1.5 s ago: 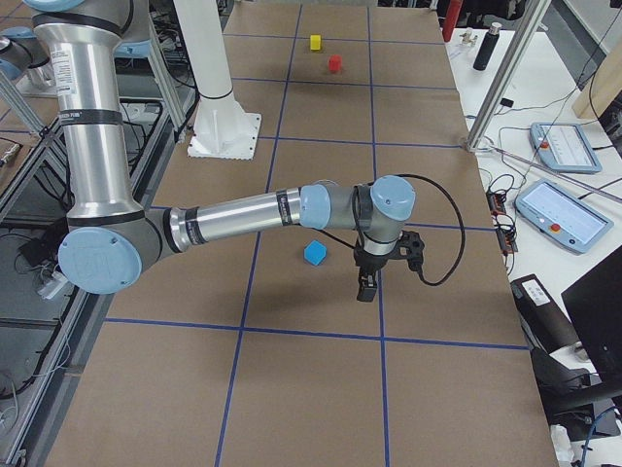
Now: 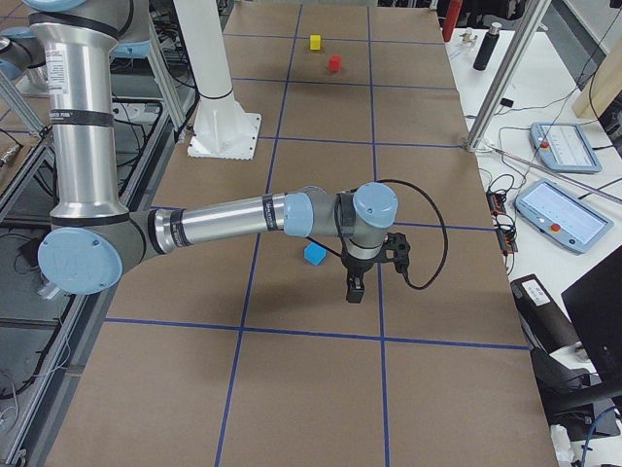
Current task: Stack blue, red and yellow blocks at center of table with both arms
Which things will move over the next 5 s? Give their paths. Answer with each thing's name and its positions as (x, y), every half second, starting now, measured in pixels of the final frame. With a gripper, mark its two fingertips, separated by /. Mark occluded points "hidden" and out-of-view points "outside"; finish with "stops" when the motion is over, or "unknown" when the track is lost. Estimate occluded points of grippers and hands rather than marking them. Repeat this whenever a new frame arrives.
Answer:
blue block: (315, 253) (315, 253) (315, 253) (315, 253) (315, 253) (315, 253) (315, 253) (315, 253) (315, 248) (325, 227) (337, 188)
robot's right gripper: (350, 265)/(351, 297) (339, 264)/(340, 294) (333, 248)/(329, 275) (321, 246)/(317, 272) (320, 241)/(308, 264) (319, 241)/(305, 262) (320, 243)/(307, 263) (322, 243)/(308, 263) (319, 246)/(311, 258) (325, 224)/(318, 236) (343, 177)/(338, 187)

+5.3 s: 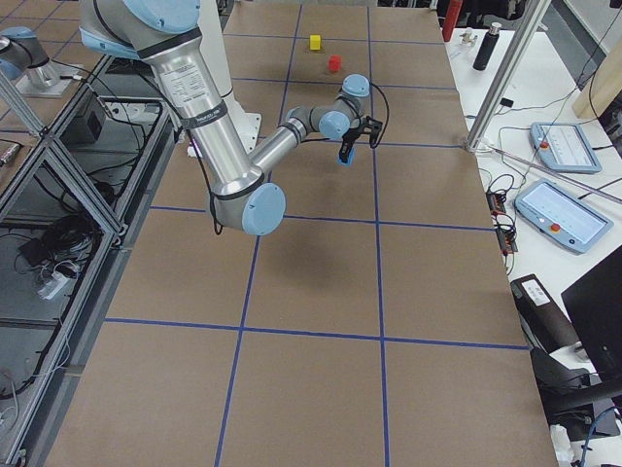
blue block: (346, 156) (346, 142) (345, 139) (344, 138) (343, 137) (342, 136) (342, 137) (341, 137) (341, 137) (341, 137) hidden
robot's left gripper: outside outside outside outside outside outside outside outside outside outside (343, 10)/(344, 18)
robot's right gripper: (348, 155)/(343, 166) (349, 137)/(347, 147) (346, 134)/(344, 143) (347, 131)/(345, 140) (345, 131)/(343, 139) (344, 132)/(342, 141) (343, 133)/(342, 141) (343, 133)/(341, 142) (343, 133)/(341, 142) (345, 123)/(343, 139) (343, 138)/(340, 156)

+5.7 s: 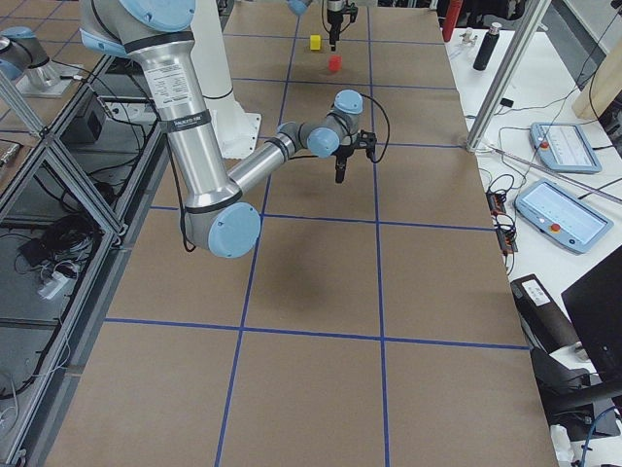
red block: (334, 63) (334, 63) (334, 63) (334, 63) (334, 63) (334, 63) (334, 63) (339, 62) (343, 63) (346, 84) (349, 105)
robot's left gripper: (337, 39)/(333, 49) (336, 47)/(330, 56) (339, 52)/(331, 60) (338, 54)/(331, 63) (337, 55)/(331, 64) (337, 55)/(331, 64) (336, 58)/(332, 64) (337, 54)/(334, 59) (344, 58)/(343, 64) (350, 80)/(349, 87) (352, 106)/(352, 113)
robot's right gripper: (340, 162)/(339, 182) (339, 172)/(338, 191) (339, 173)/(339, 193) (339, 173)/(339, 193) (340, 173)/(339, 192) (340, 173)/(339, 192) (340, 174)/(339, 193) (340, 174)/(339, 194) (340, 188)/(339, 209) (343, 216)/(344, 240) (342, 225)/(344, 250)

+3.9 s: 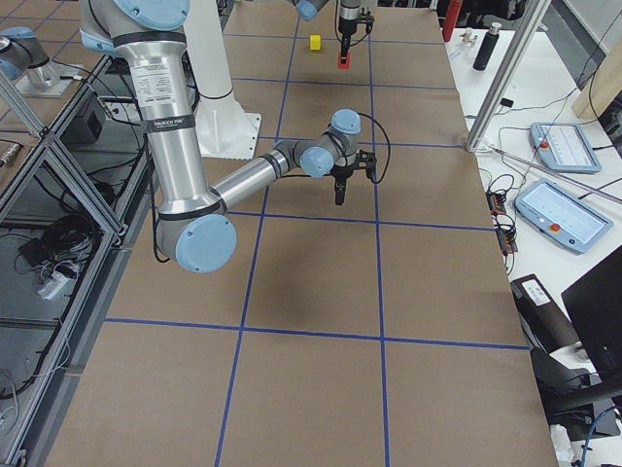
red block: (343, 60) (346, 81) (349, 102) (350, 118) (348, 122) (346, 126) stops
robot's left gripper: (344, 56)/(343, 62) (348, 77)/(348, 84) (352, 103)/(352, 110) (350, 116)/(350, 124) (349, 117)/(348, 125) (346, 119)/(345, 127) stops
robot's right gripper: (340, 185)/(339, 205) (343, 213)/(344, 236) (342, 225)/(344, 250) stops

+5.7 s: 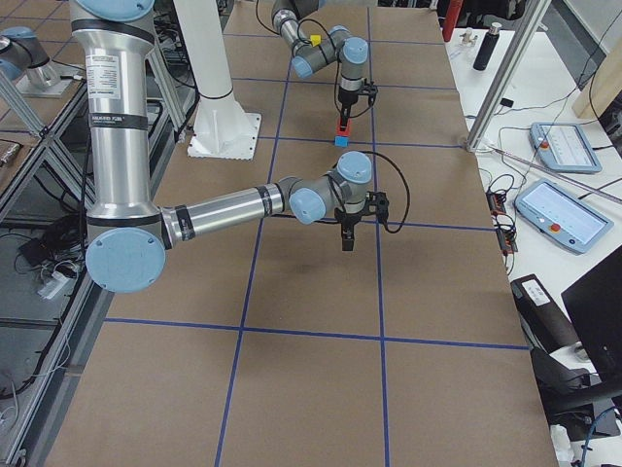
robot's left gripper: (345, 121)/(343, 129) (345, 121)/(343, 129) (345, 120)/(343, 130) (345, 116)/(342, 130) (339, 94)/(336, 107) (330, 55)/(325, 67) (331, 37)/(327, 47) (331, 29)/(329, 38) (324, 26)/(324, 35) (321, 30)/(322, 39) (316, 34)/(316, 43)

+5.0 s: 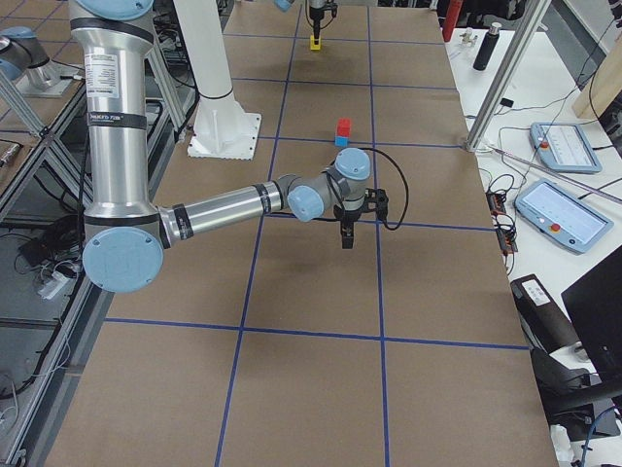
yellow block: (315, 43) (315, 43) (314, 44) (324, 58) (335, 73) (347, 89) (356, 104) (353, 111) (347, 114) stops
robot's left gripper: (316, 34)/(316, 43) (315, 35)/(315, 43) (314, 39)/(314, 44) (326, 45)/(325, 50) (340, 63)/(339, 69) (352, 89)/(350, 96) (361, 102)/(358, 109) (355, 106)/(352, 114) (350, 109)/(348, 117) stops

